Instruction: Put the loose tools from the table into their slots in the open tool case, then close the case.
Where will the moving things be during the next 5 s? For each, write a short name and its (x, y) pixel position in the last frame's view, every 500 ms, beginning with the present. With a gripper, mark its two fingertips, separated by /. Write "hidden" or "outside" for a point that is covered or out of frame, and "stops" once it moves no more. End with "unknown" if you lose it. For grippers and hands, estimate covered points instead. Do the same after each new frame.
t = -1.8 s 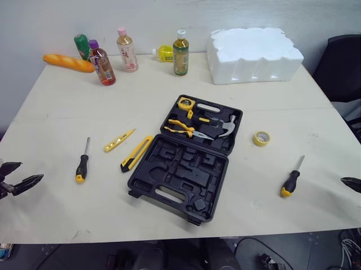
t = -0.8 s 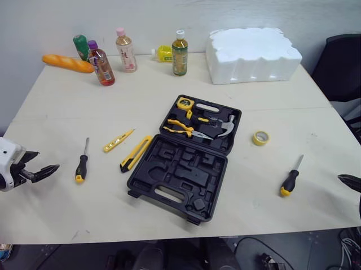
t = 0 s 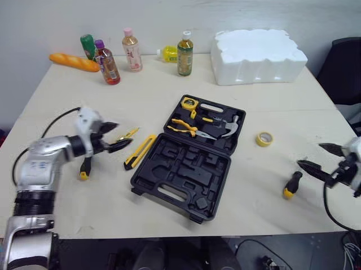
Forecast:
black tool case: (191, 157) (191, 157) (192, 156) (198, 160) (207, 166) (206, 165) (205, 164) (203, 165) (205, 165) (204, 167) (201, 167)
yellow utility knife: (139, 152) (140, 151) (140, 151) (140, 152) (139, 153) (136, 154) (134, 154) (133, 155) (132, 153) (130, 154) (127, 156)
left gripper: (119, 124)/(133, 140) (144, 123)/(150, 130) (160, 125)/(162, 127) (166, 135)/(167, 138) (171, 142)/(171, 146) (170, 142)/(170, 146) (167, 146)/(167, 149) (165, 146)/(165, 149) (109, 157)/(111, 163) (37, 166)/(53, 177) (40, 164)/(59, 176)
right gripper: (297, 162)/(318, 145) (260, 152)/(270, 144) (231, 149)/(233, 147) (222, 154)/(224, 151) (242, 156)/(244, 153) (257, 157)/(260, 154) (239, 150)/(242, 147) (237, 151)/(239, 148) (279, 166)/(285, 159) (330, 188)/(348, 174) (341, 188)/(360, 173)

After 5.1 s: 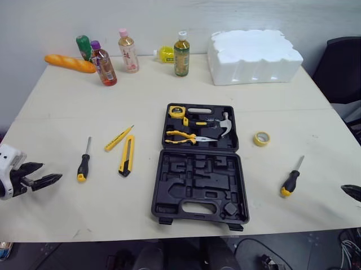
black tool case: (200, 167) (201, 167) (202, 167) (203, 167) (206, 166) (206, 165) (207, 165) (207, 164) stops
black and yellow screwdriver: (85, 163) (87, 162) (86, 160) (94, 120) (196, 146) (196, 149) (195, 151) (195, 153) stops
black and yellow screwdriver: (292, 181) (293, 181) (294, 182) (296, 183) stops
yellow voltage tester pen: (118, 139) (120, 138) (122, 138) (122, 137) (124, 135) stops
yellow utility knife: (126, 156) (128, 155) (130, 154) (129, 154) (131, 152) stops
left gripper: (44, 164)/(63, 175) (71, 165)/(90, 171) (87, 161)/(93, 164) (92, 120)/(97, 129) (191, 144)/(189, 150) (192, 146)/(190, 152) (192, 148)/(190, 154) (193, 150)/(191, 155) (193, 150)/(191, 156) (193, 147)/(191, 157) (198, 140)/(195, 151)
right gripper: (341, 187)/(360, 172) (244, 173)/(246, 143) (179, 159)/(184, 128) (188, 161)/(193, 132) (225, 174)/(237, 151) (227, 174)/(241, 152) (229, 174)/(246, 153) (231, 174)/(249, 154) (231, 174)/(249, 154) (230, 174)/(247, 154) (228, 174)/(245, 154)

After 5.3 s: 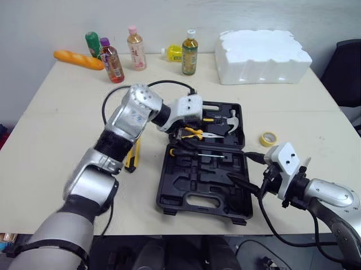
black tool case: (206, 161) (207, 161) (207, 162) (207, 163) (205, 163) (204, 163) (203, 163) (204, 164) (201, 164) stops
black and yellow screwdriver: (192, 154) (193, 154) (193, 154) (193, 155) (191, 155) (190, 156) (189, 156) (189, 156) (187, 156) stops
black and yellow screwdriver: (297, 182) (298, 182) (297, 183) (297, 184) (295, 183) (294, 182) (295, 183) (296, 183) (292, 181) (293, 180) (287, 170)
yellow voltage tester pen: (125, 134) (126, 134) (127, 135) (127, 136) (125, 137) (123, 138) (123, 138) (123, 138) (119, 139) stops
yellow utility knife: (133, 151) (133, 151) (134, 152) (134, 153) (133, 153) (131, 154) (131, 154) (131, 155) (128, 156) stops
left gripper: (201, 136)/(198, 148) (197, 146)/(196, 148) (199, 149)/(198, 152) (197, 150)/(196, 155) (180, 142)/(180, 153) (162, 134)/(164, 151) (70, 148)/(85, 158) (88, 149)/(98, 166) (145, 148)/(139, 179) (152, 144)/(144, 176) (149, 146)/(141, 179)
right gripper: (226, 174)/(244, 154) (223, 172)/(240, 151) (227, 174)/(243, 153) (235, 177)/(252, 156) (259, 184)/(279, 165) (284, 191)/(307, 173) outside outside (292, 186)/(324, 186) (283, 184)/(306, 185) (282, 177)/(291, 172)

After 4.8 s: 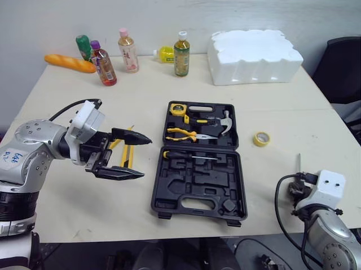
black and yellow screwdriver: (298, 180) (270, 154) (234, 160) (210, 164) (207, 165) (207, 165) (210, 167) (209, 167) (210, 167) (209, 167) (214, 168)
left gripper: (152, 142)/(144, 175) (144, 153)/(136, 184) (141, 155)/(134, 187) (139, 156)/(134, 187) (139, 153)/(135, 184) (140, 151)/(135, 182) (138, 152)/(134, 183) (130, 152)/(129, 181) (49, 152)/(63, 166) (61, 147)/(76, 162) (82, 142)/(96, 156)
right gripper: (292, 186)/(302, 185) (267, 164)/(274, 154) (234, 166)/(239, 158) (211, 168)/(215, 161) (213, 169)/(213, 141) (200, 164)/(200, 160) (203, 167)/(204, 163) (224, 157)/(225, 154) (326, 169)/(349, 156) (303, 164)/(324, 146) (280, 165)/(295, 139)

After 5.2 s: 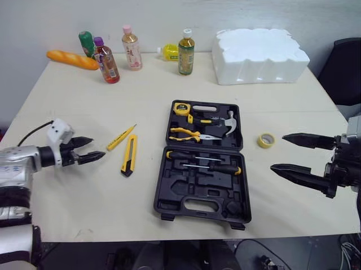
yellow voltage tester pen: (121, 138) (121, 138) (121, 138) (126, 141) (151, 153) (175, 166) (186, 171) stops
left gripper: (94, 140)/(106, 153) (101, 140)/(110, 150) (109, 140)/(115, 147) (120, 142)/(123, 147) (143, 152)/(143, 158) (166, 161)/(164, 168) (179, 159)/(176, 170) (184, 148)/(181, 165) (189, 150)/(186, 165) (190, 168)/(189, 173) (188, 168)/(187, 178)
right gripper: (270, 167)/(282, 137) (266, 166)/(278, 135) (262, 165)/(274, 134) (260, 167)/(271, 134) (263, 178)/(274, 145) (267, 188)/(277, 156) (268, 193)/(278, 161) (267, 193)/(277, 162) (266, 192)/(278, 161) (266, 190)/(278, 159) (264, 191)/(276, 161)

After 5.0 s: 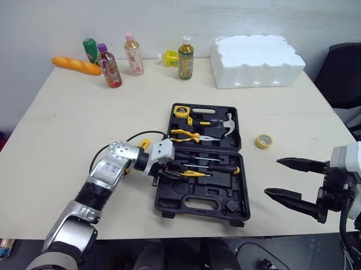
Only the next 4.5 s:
yellow utility knife: (134, 156) (134, 156) (134, 156) (134, 155) (135, 154) (161, 164) (191, 177) (199, 185) (201, 188) (201, 188)
left gripper: (188, 168)/(187, 178) (90, 154)/(104, 163) (78, 148)/(95, 159) (112, 149)/(127, 162) (129, 152)/(139, 162) (157, 161)/(158, 172) (185, 170)/(182, 184) (193, 176)/(191, 190) (198, 177)/(192, 196) (199, 178)/(197, 186)
right gripper: (264, 191)/(276, 161) (324, 188)/(337, 164) (329, 181)/(343, 158) (293, 176)/(306, 147) (257, 174)/(267, 138) (265, 183)/(276, 149) (273, 198)/(284, 166) (266, 209)/(276, 177) (265, 207)/(276, 175) (265, 206)/(275, 175)

